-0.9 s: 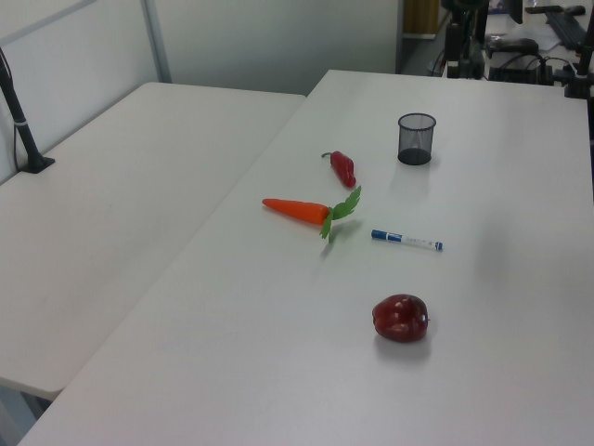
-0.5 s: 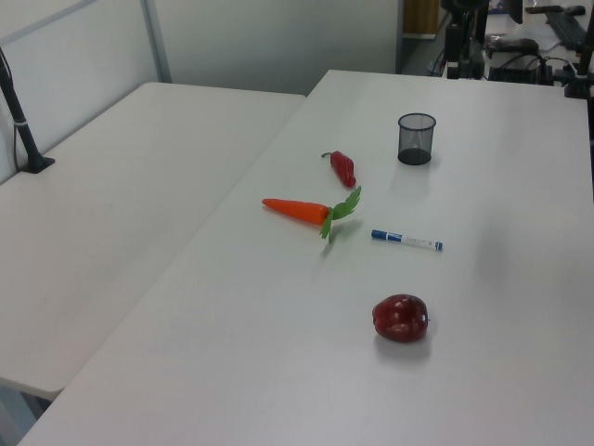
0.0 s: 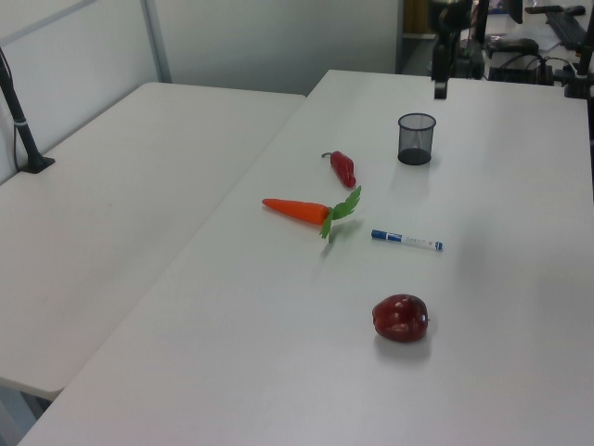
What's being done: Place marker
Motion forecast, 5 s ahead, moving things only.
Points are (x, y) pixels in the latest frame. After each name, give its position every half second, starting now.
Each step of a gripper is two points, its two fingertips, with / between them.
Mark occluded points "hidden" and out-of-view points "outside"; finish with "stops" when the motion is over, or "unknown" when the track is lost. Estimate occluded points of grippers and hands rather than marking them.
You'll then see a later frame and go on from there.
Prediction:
blue and white marker: (407, 240) (407, 240) (407, 240) (407, 240) (407, 240) (407, 240) (407, 239) (405, 235) (411, 194) (422, 136) (427, 93)
gripper: (448, 78)/(440, 99) (419, 147)/(412, 170) (404, 195)/(395, 219) (396, 221)/(389, 238) (392, 230)/(388, 239) (392, 232)/(389, 239) (392, 236)/(390, 241) (390, 233)/(388, 238) (394, 191)/(392, 195) (405, 130)/(401, 134) (414, 81)/(411, 84)

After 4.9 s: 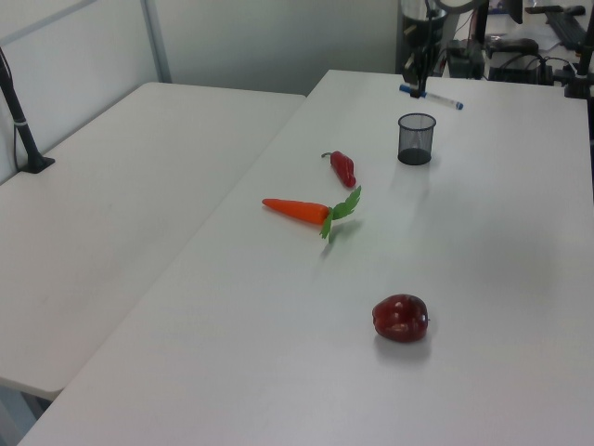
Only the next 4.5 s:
blue and white marker: (431, 97) (413, 81) (401, 79) (402, 102) (406, 114) (411, 134) stops
gripper: (418, 92)/(414, 95) (402, 58)/(398, 61) (390, 71)/(386, 74) (395, 97)/(391, 101) (396, 99)/(392, 103) (403, 90)/(386, 105) (392, 95)/(373, 113) (404, 106)/(389, 128) (443, 82)/(431, 102) (466, 62)/(458, 80)

